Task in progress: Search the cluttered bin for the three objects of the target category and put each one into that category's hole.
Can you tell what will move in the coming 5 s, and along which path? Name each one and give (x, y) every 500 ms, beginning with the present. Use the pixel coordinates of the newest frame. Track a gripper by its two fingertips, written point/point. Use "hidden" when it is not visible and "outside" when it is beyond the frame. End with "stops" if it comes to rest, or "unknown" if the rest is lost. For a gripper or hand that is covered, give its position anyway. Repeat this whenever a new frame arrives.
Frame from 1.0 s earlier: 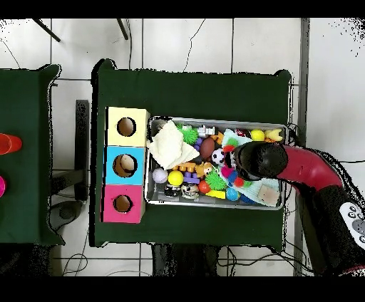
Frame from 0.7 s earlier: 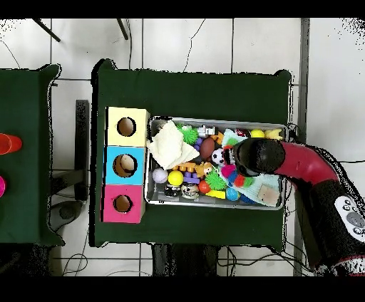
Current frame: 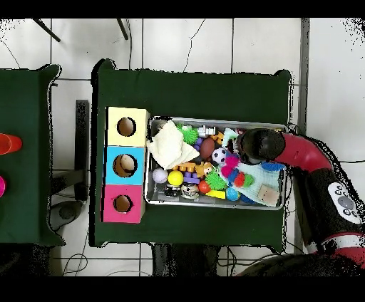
gripper: (232, 145)/(242, 144) (233, 146)/(243, 144) (233, 145)/(243, 144) (233, 145)/(243, 144) (234, 149)/(244, 147) (235, 156)/(246, 154) (232, 163)/(243, 161) (226, 161)/(236, 159) stops

